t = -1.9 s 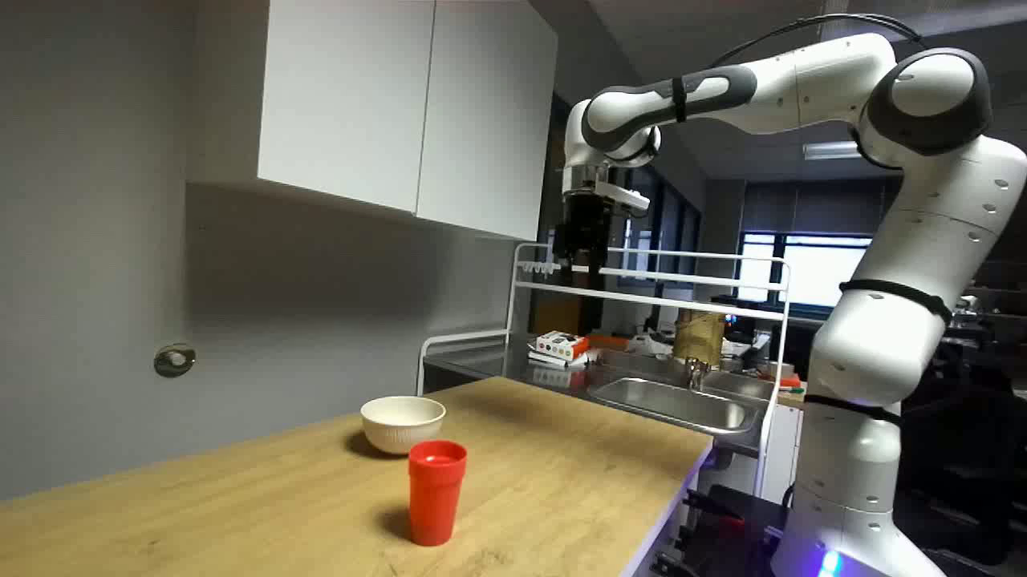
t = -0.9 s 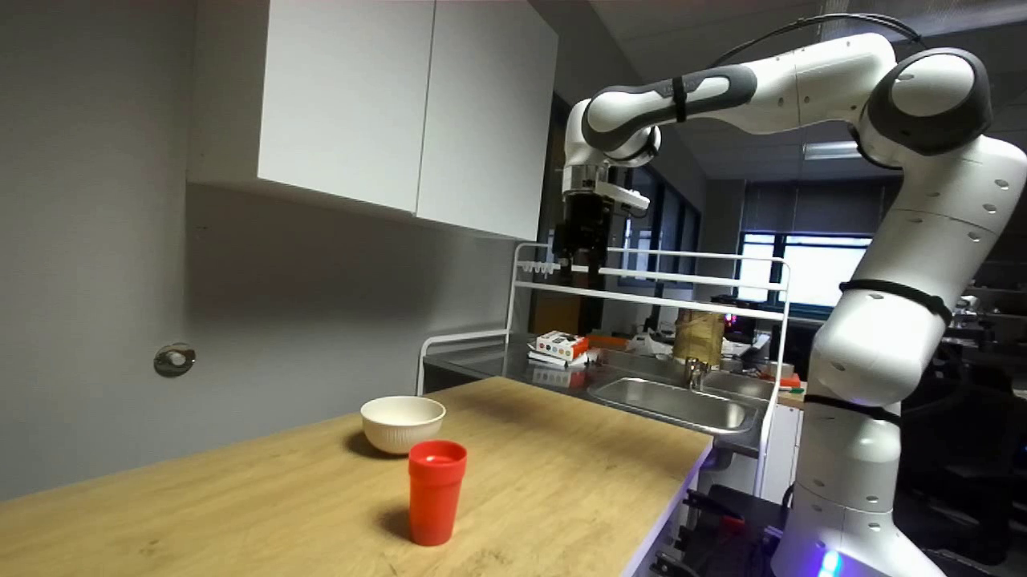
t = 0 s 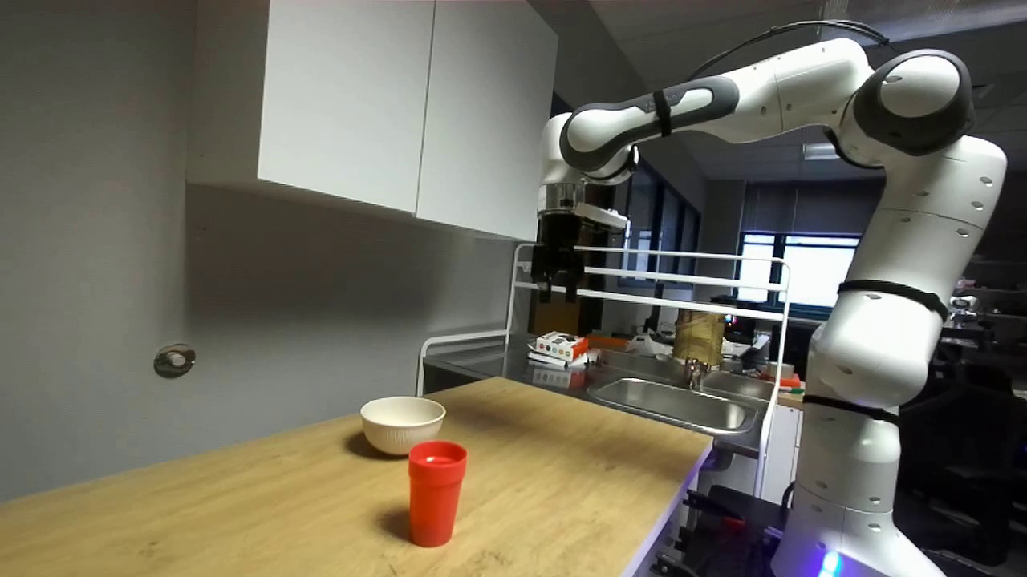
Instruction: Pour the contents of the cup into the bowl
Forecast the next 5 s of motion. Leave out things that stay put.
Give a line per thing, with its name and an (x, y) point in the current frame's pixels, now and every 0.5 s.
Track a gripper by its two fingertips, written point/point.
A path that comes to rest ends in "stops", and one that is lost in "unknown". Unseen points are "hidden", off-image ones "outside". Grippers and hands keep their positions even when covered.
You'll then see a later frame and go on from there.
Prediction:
red plastic cup: (436, 492) (436, 492) (436, 492) (436, 492) (436, 492) (436, 492) (436, 492) (436, 491) (443, 490) (464, 497) (448, 469)
gripper: (569, 302)/(545, 302) (543, 337)/(522, 347) (523, 377)/(511, 403) (508, 417)/(508, 459) (492, 433)/(500, 482) (471, 443)/(490, 489) (445, 427)/(464, 458) (444, 440)/(452, 456) (448, 467)/(454, 483) (457, 500)/(460, 508) (447, 475)/(448, 477)

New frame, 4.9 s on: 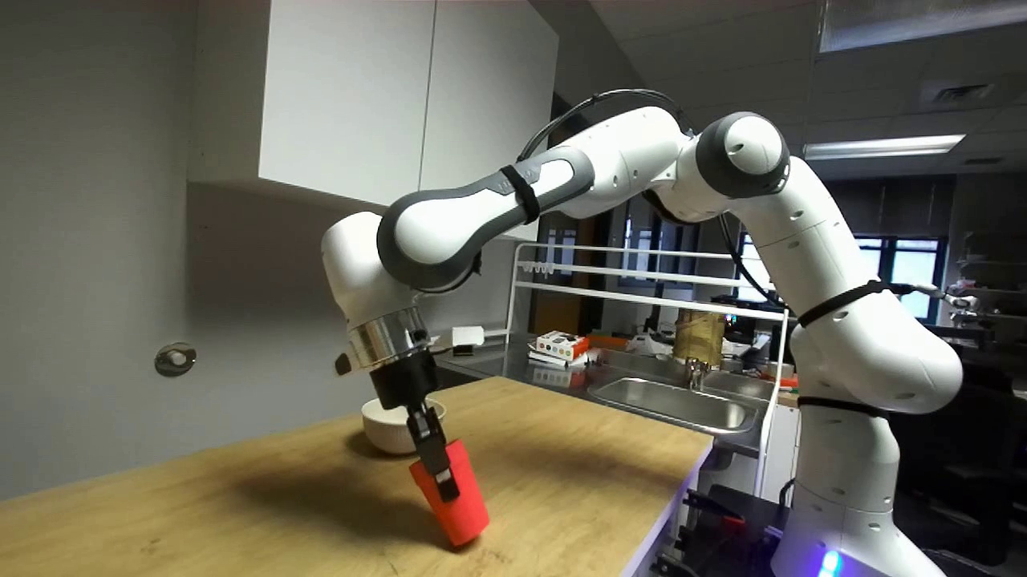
red plastic cup: (451, 492) (439, 406) (431, 369) (424, 335) (416, 334) (410, 351) (406, 364) (400, 364) (391, 354) (389, 338) (388, 332)
gripper: (451, 489)/(452, 491) (439, 407)/(439, 408) (426, 338)/(426, 338) (420, 308)/(420, 307) (419, 325)/(420, 324) (409, 350)/(409, 348) (406, 355)/(406, 352) (399, 351)/(399, 348) (390, 340)/(389, 337) (386, 323)/(386, 320) (386, 315)/(385, 311)

